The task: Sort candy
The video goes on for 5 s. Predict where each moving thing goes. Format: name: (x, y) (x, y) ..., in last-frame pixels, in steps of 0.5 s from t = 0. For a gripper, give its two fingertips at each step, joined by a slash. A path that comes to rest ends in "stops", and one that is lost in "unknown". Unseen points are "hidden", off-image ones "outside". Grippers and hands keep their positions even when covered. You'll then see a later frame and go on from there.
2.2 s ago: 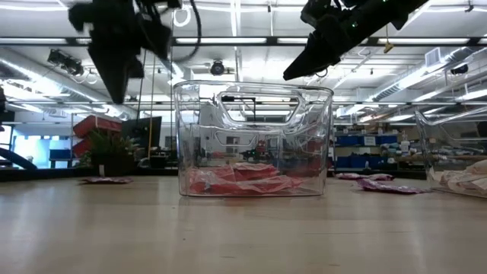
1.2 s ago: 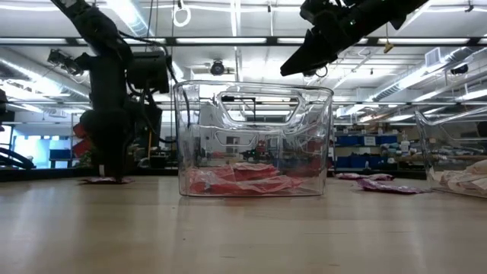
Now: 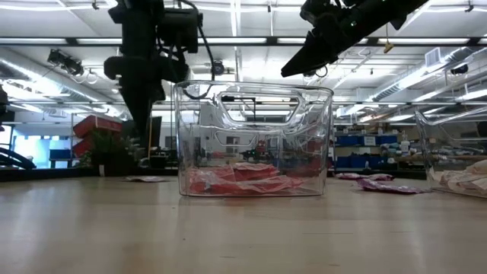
purple candy packet: (146, 179) (146, 179) (142, 179) (127, 146) (106, 91) hidden (27, 148) (45, 155) (76, 165) (107, 175) (107, 175)
clear plastic bin: hidden hidden hidden hidden hidden hidden (15, 146) (28, 143) (50, 138) (72, 133) (72, 133)
robot's left gripper: (141, 131)/(141, 131) (142, 174)/(135, 177) (141, 187)/(136, 189) (148, 158)/(148, 158) (122, 85)/(122, 85) outside outside (109, 135)/(109, 135) (147, 122)/(145, 122) (179, 95)/(178, 95) (195, 31)/(195, 31)
robot's right gripper: (283, 72)/(283, 74) (283, 73)/(284, 75) (283, 73)/(284, 75) (284, 74)/(284, 76) (284, 74)/(284, 75) (283, 73)/(283, 75) (283, 73)/(283, 74) (283, 72)/(283, 74) (283, 76)/(285, 79) (304, 89)/(306, 94) (337, 126)/(329, 134)

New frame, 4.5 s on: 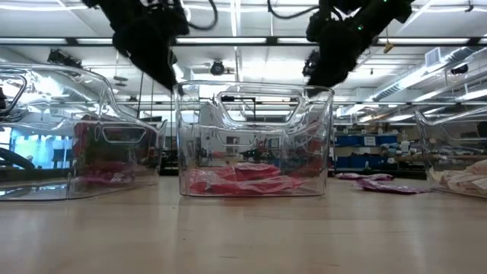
purple candy packet: (393, 186) (393, 186) (391, 186) (365, 153) (305, 79) (270, 43) (266, 44) (260, 42) (224, 49) (150, 76) (89, 113)
robot's left gripper: (179, 95)/(178, 95) (195, 31)/(195, 31) (195, 40)/(195, 40) (199, 40)/(199, 40) (229, 52)/(229, 51) (251, 42)/(253, 36) (255, 38)/(256, 36) (253, 34)/(253, 34) (223, 33)/(223, 33) (136, 63)/(136, 63) (88, 91)/(88, 91)
robot's right gripper: (304, 89)/(306, 94) (337, 126)/(329, 134) (372, 185)/(361, 186) (354, 158)/(354, 158) (295, 56)/(295, 56) (273, 34)/(273, 35) (270, 35)/(270, 35) (272, 30)/(275, 31) (287, 31)/(299, 32) (284, 52)/(295, 54) (283, 52)/(293, 54)

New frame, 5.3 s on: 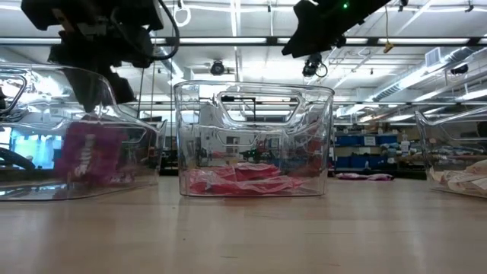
purple candy packet: (90, 152) (94, 177) stops
clear bin of beige candy: (467, 151) (467, 151) (467, 151) (468, 151) (464, 151) (461, 151) stops
robot's left gripper: (89, 110)/(82, 103) (153, 80)/(151, 78) (179, 52)/(179, 52) (183, 54)/(183, 54) (185, 57)/(185, 57) (185, 57)/(185, 57) (183, 60)/(183, 60) (188, 63)/(188, 63) (205, 45)/(205, 45) (237, 40)/(237, 38) (257, 32)/(265, 26)
robot's right gripper: (283, 54)/(293, 55) (337, 95)/(347, 95) (391, 134)/(406, 134) (450, 169)/(471, 170) (435, 172)/(449, 174) (420, 162)/(439, 164) (428, 176)/(445, 179) (430, 178)/(431, 178) (334, 114)/(334, 114) (270, 24)/(270, 24) (269, 12)/(269, 12)

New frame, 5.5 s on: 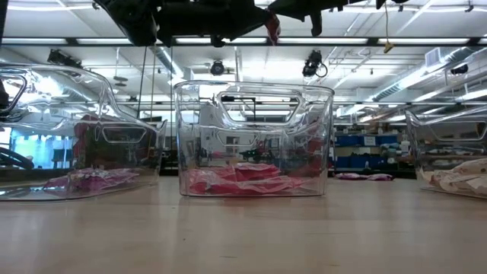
purple candy packet: (272, 27) (221, 49) (169, 71) (118, 92) (107, 122) (96, 152) (90, 170) stops
robot's left gripper: (263, 23)/(271, 16) (266, 23)/(267, 23) (225, 33)/(225, 33) (123, 81)/(122, 80) (88, 108)/(82, 103) (150, 76)/(149, 73) (192, 116)/(193, 115) (203, 156)/(207, 155) (200, 168)/(206, 170) (198, 173)/(200, 174) (205, 154)/(205, 154)
robot's right gripper: (269, 9)/(269, 9) (273, 15)/(275, 17) (290, 21)/(299, 28) (276, 48)/(285, 53) (276, 51)/(285, 55) (276, 52)/(285, 56) (279, 60)/(288, 63) stops

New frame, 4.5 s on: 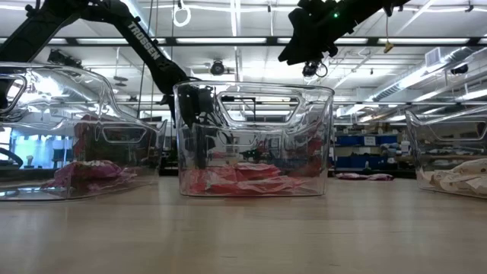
purple candy packet: hidden hidden hidden hidden hidden (186, 94) (135, 97) (103, 142) (94, 169) stops
robot's left gripper: (198, 173)/(200, 174) (205, 154)/(205, 154) (195, 165)/(197, 166) (191, 174)/(193, 175) (197, 161)/(197, 161) (182, 106)/(182, 106) (117, 79)/(117, 79) (79, 131)/(79, 131) (92, 137)/(89, 134) (177, 92)/(177, 92) (190, 138)/(191, 138)

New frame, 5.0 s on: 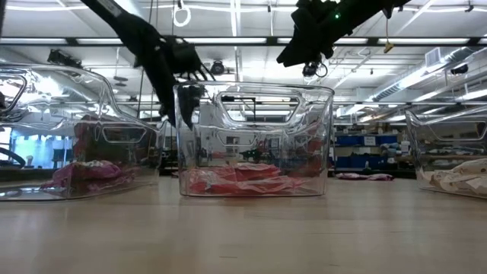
purple candy packet: (185, 175) (185, 175) (187, 174) (194, 162) (167, 108) (111, 92) (65, 147) (44, 174) stops
robot's left gripper: (190, 138)/(191, 138) (192, 169)/(195, 172) (190, 176)/(192, 178) (198, 157)/(198, 157) (173, 93)/(173, 93) (113, 74)/(113, 74) (68, 141)/(68, 141) (92, 116)/(80, 108) (161, 59)/(161, 58) (180, 48)/(179, 48) (182, 56)/(182, 56)
robot's right gripper: (278, 62)/(285, 64) (279, 63)/(285, 65) (280, 64)/(286, 67) (281, 66)/(288, 69) (283, 72)/(289, 74) (281, 74)/(287, 77) (281, 75)/(287, 78) (294, 94)/(302, 95) (326, 128)/(338, 126) (340, 169)/(353, 164) (344, 177)/(348, 175)

